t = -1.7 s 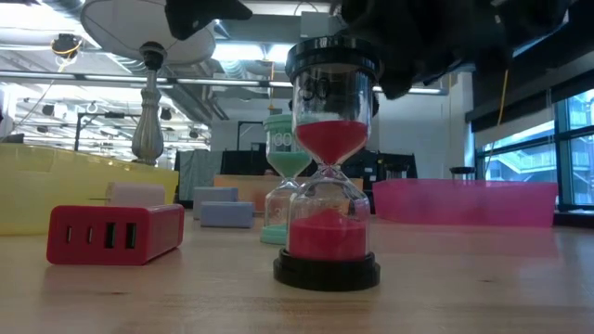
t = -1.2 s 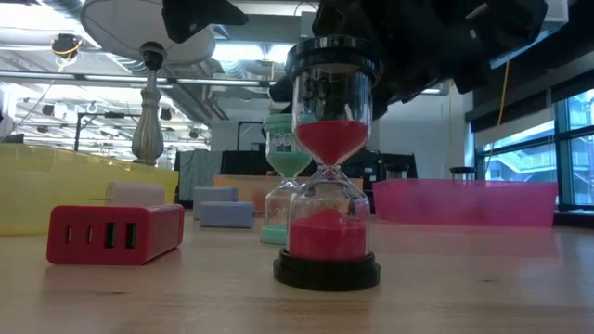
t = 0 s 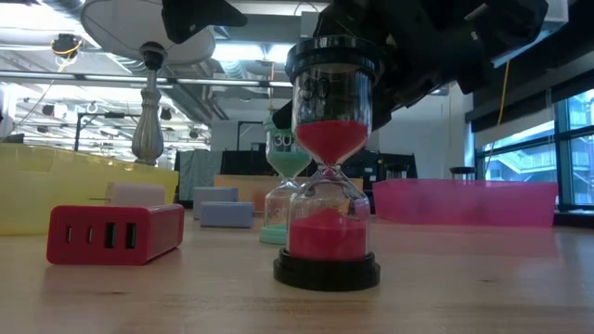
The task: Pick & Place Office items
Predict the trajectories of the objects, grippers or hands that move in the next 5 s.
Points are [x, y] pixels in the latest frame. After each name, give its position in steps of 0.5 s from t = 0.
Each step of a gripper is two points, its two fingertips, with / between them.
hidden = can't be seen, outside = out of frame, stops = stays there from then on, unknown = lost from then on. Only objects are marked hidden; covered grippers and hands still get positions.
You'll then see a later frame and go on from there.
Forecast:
green hourglass: [288, 179] [326, 162] [387, 151] [417, 159] [420, 176] [415, 186] stops
robot's left gripper: [245, 22]/outside [245, 23]/outside [245, 22]/outside [249, 29]/outside [251, 31]/outside [249, 34]/outside [249, 34]/outside [252, 34]/outside [252, 43]/[262, 3] [296, 44]/outside outside
robot's right gripper: [275, 124]/[272, 140] [290, 81]/[291, 99] [367, 91]/[374, 100] [412, 139]/[425, 146] [403, 148]/[418, 154] [398, 161]/[416, 168] [392, 146]/[412, 157] [401, 126]/[419, 146] [432, 72]/[432, 116] [550, 9]/[503, 89] outside

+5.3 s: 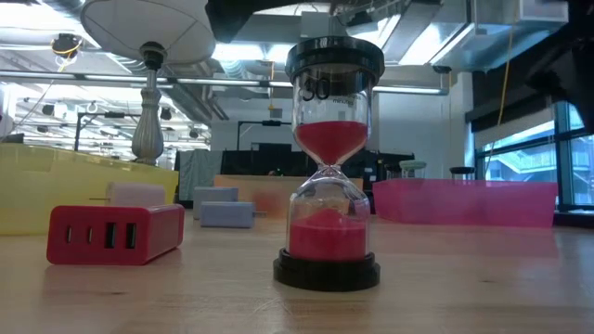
red charger block: hidden hidden hidden hidden [499, 79] [418, 1] hidden hidden hidden hidden hidden
robot's right gripper: outside outside outside outside [441, 41]/[464, 65] outside outside outside outside stops

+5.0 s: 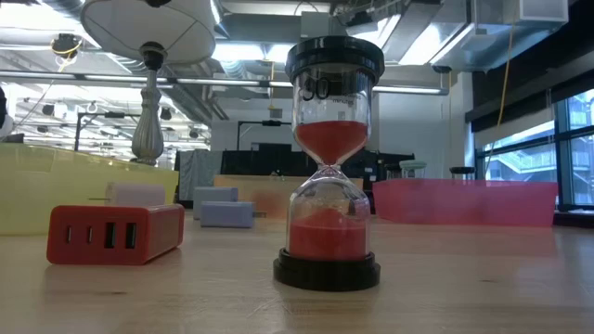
red charger block: hidden hidden hidden hidden hidden hidden hidden hidden [266, 20] [207, 63] [140, 110]
robot's left gripper: outside outside outside outside outside outside outside outside outside outside [114, 86]/[117, 82]

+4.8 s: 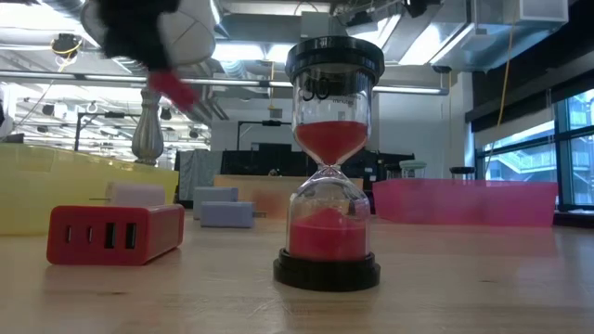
red charger block: [172, 88] [92, 142] hidden hidden hidden hidden hidden hidden hidden hidden hidden
blue-gray wall charger: [215, 203] [215, 203] [215, 203] [215, 203] [215, 203] [215, 203] [215, 203] [221, 195] [251, 154] [262, 159] [260, 184]
robot's left gripper: [167, 78]/[170, 73] [94, 133]/[98, 131] [87, 164]/[91, 167] [82, 171]/[88, 176] [148, 124]/[157, 122] [214, 127]/[202, 127] [219, 181]/[207, 184] [225, 203]/[215, 206] [257, 151]/[254, 150] [260, 157]/[269, 157] [254, 187]/[263, 187]
robot's right gripper: outside outside/[360, 0] outside/[362, 4] outside/[363, 7] outside/[364, 8] outside/[364, 9] outside/[364, 9] outside/[366, 11] outside/[368, 15] stops

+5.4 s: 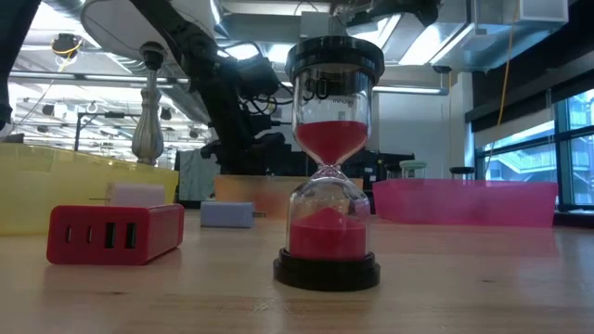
lavender wall charger: [226, 214] [226, 214] [226, 214] [227, 214] [230, 212] [250, 185] [300, 120] [290, 142] [280, 165] [272, 184] hidden
robot's left gripper: [252, 185]/[264, 185] [273, 136]/[280, 127] [261, 128]/[255, 112] [239, 199]/[234, 198] [234, 224]/[230, 229] [258, 190]/[260, 188] [296, 121]/[311, 119] [268, 156]/[287, 154] [265, 186]/[284, 186] stops

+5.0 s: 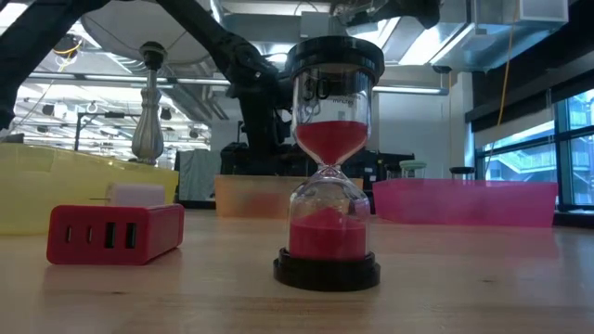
pale pink wall charger: [135, 206] [135, 206] [135, 206] [135, 206] [135, 206] [132, 206] [196, 167] [243, 151] [264, 154] [258, 173] [254, 185]
robot's left gripper: [264, 187]/[285, 189] [284, 156]/[305, 151] [234, 125]/[256, 116] [178, 149]/[195, 148] [149, 201]/[158, 214] [132, 209]/[137, 219] [173, 181]/[177, 183] [271, 115]/[281, 113] [264, 169]/[273, 170] [255, 182]/[264, 183] [253, 182]/[264, 184]

